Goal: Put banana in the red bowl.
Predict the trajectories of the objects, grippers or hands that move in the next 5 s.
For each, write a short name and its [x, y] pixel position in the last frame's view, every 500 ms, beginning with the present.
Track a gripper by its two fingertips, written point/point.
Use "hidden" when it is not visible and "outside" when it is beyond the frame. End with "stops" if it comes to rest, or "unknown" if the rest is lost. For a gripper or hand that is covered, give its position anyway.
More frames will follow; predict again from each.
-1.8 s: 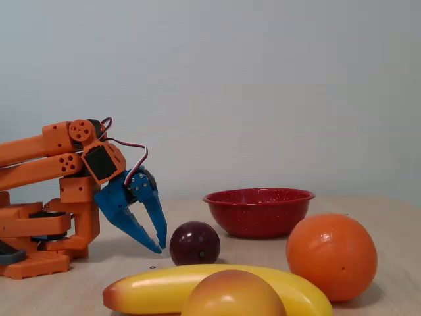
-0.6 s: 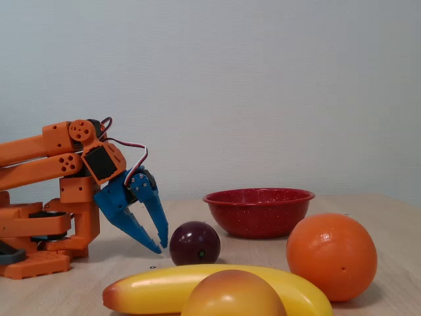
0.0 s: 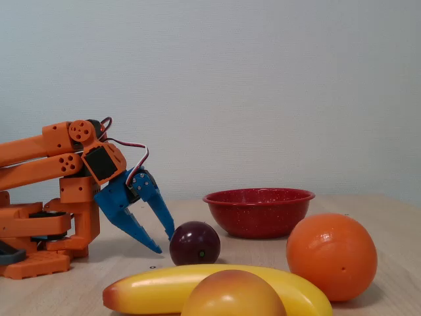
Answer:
gripper: [153, 262]/[162, 257] [153, 256]/[167, 249] [155, 241]/[183, 228] [159, 225]/[198, 213] [175, 216]/[221, 206] [193, 213]/[249, 204] [198, 218]/[255, 219] [193, 232]/[230, 251] [185, 242]/[207, 267] [191, 262]/[208, 294] [205, 275]/[222, 307]

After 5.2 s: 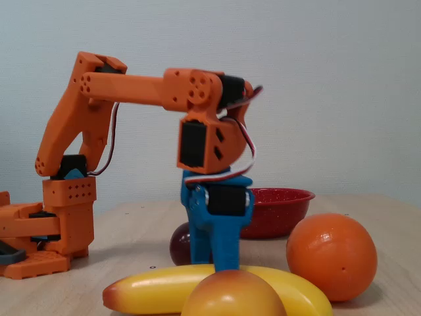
yellow banana: [220, 292] [222, 290] [222, 290] [225, 290] [229, 290] [241, 270] [262, 208] [273, 153] [265, 141] [257, 144] [248, 158]
orange fruit: [332, 257] [332, 257] [332, 257] [349, 240] [371, 218] [355, 201] [328, 193] [296, 188] [264, 186] [236, 187] [210, 190]
gripper: [207, 283]/[224, 315] [211, 295]/outside [217, 298]/outside [220, 301]/outside [218, 307]/outside [216, 293]/[234, 311] [252, 204]/[277, 203] [256, 149]/[284, 139] [243, 151]/[270, 142] [233, 163]/[256, 155] [228, 167]/[246, 159]

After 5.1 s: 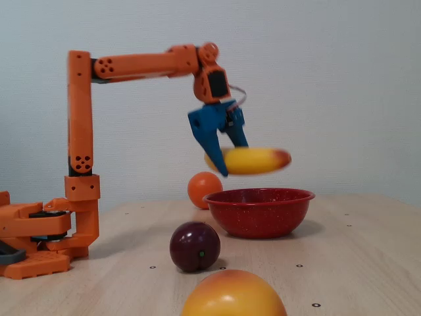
yellow banana: [247, 161] [252, 188] [254, 189] [252, 190] [249, 190] stops
orange fruit: [205, 191] [214, 194] hidden [293, 196] [337, 200] [367, 202] hidden hidden hidden hidden hidden
gripper: [227, 176]/[245, 169] [232, 199]/[250, 194] [233, 202]/[250, 197] [231, 198]/[266, 190] [245, 184]/[279, 170] [257, 167]/[257, 167] [267, 131]/[267, 131] [192, 216]/[192, 216] [172, 247]/[172, 247] [172, 252]/[172, 252] [173, 251]/[173, 251]

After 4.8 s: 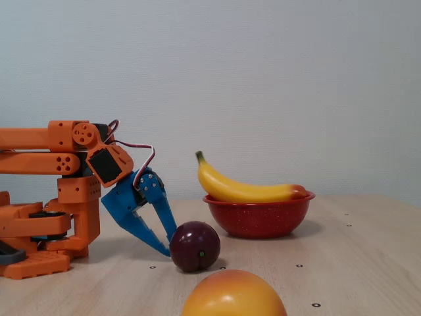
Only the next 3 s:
gripper: [172, 253]/[172, 253] [167, 252]/[167, 252] [157, 256]/[157, 256] stops

